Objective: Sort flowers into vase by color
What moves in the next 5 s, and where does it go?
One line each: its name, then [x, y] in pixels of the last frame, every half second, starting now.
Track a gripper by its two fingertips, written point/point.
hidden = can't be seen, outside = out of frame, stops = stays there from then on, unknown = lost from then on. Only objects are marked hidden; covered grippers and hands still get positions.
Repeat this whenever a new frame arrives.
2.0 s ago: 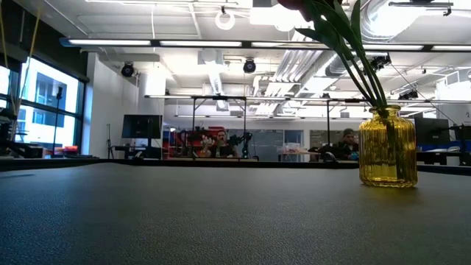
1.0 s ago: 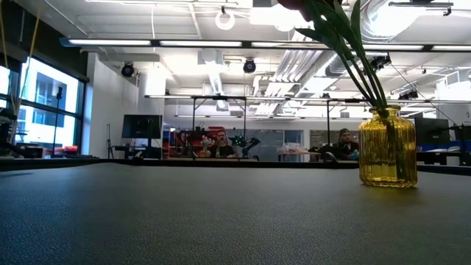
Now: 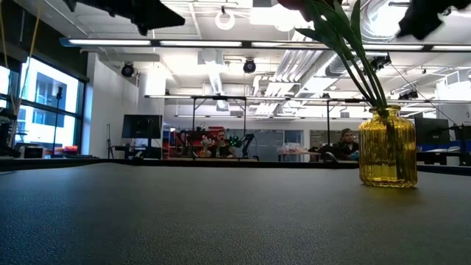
red tulips with green leaves: [347, 53] [347, 53] [347, 52] [350, 46] [371, 36] [392, 25] [408, 16] hidden hidden hidden hidden
left gripper: [185, 20]/[183, 24] [187, 35]/[185, 38] [188, 47]/[186, 50] [188, 48]/[186, 51] [187, 49]/[185, 53] [186, 51]/[183, 55] [184, 54]/[182, 57] stops
right gripper: [419, 39]/[397, 37] [401, 76]/[380, 71] [387, 108]/[366, 101] [386, 116]/[368, 115] outside outside outside outside outside outside outside

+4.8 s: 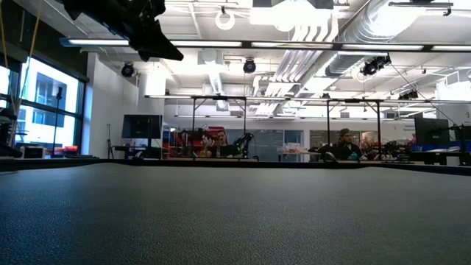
left gripper: [183, 56]/[181, 60] [183, 57]/[181, 60] [183, 57]/[181, 60] [183, 57]/[181, 60] [186, 52]/[183, 56] [185, 47]/[183, 51] [173, 41]/[171, 44] [160, 37]/[159, 41] [145, 45]/[144, 49] [130, 54]/[129, 57] [117, 53]/[116, 56]
right gripper: outside outside outside outside outside outside outside [364, 16]/[365, 20] [372, 31]/[372, 35] [379, 45]/[380, 49] [380, 30]/[381, 34]

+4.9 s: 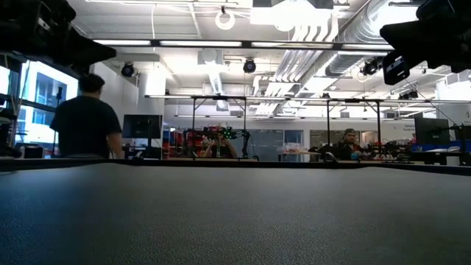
left gripper: [116, 52]/[114, 55] [124, 57]/[123, 61] [116, 44]/[115, 48] [115, 46]/[114, 49] [119, 48]/[118, 51] [121, 52]/[120, 55] [115, 49]/[114, 52] [105, 40]/[104, 44] [98, 35]/[97, 39] stops
right gripper: [380, 30]/[381, 34] [380, 30]/[381, 34] [379, 36]/[380, 40] [378, 43]/[379, 47] [369, 50]/[370, 54] [364, 63]/[365, 66] [367, 61]/[368, 64] [375, 47]/[376, 50] [378, 39]/[379, 43] [376, 42]/[377, 46] [375, 44]/[377, 47]

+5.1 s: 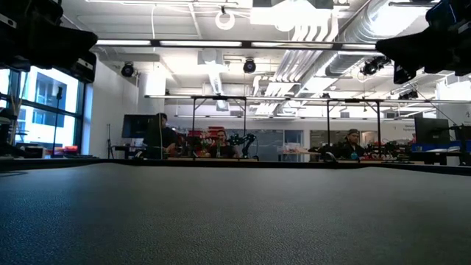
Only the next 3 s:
right gripper: [375, 44]/[377, 48] [378, 57]/[379, 60] stops

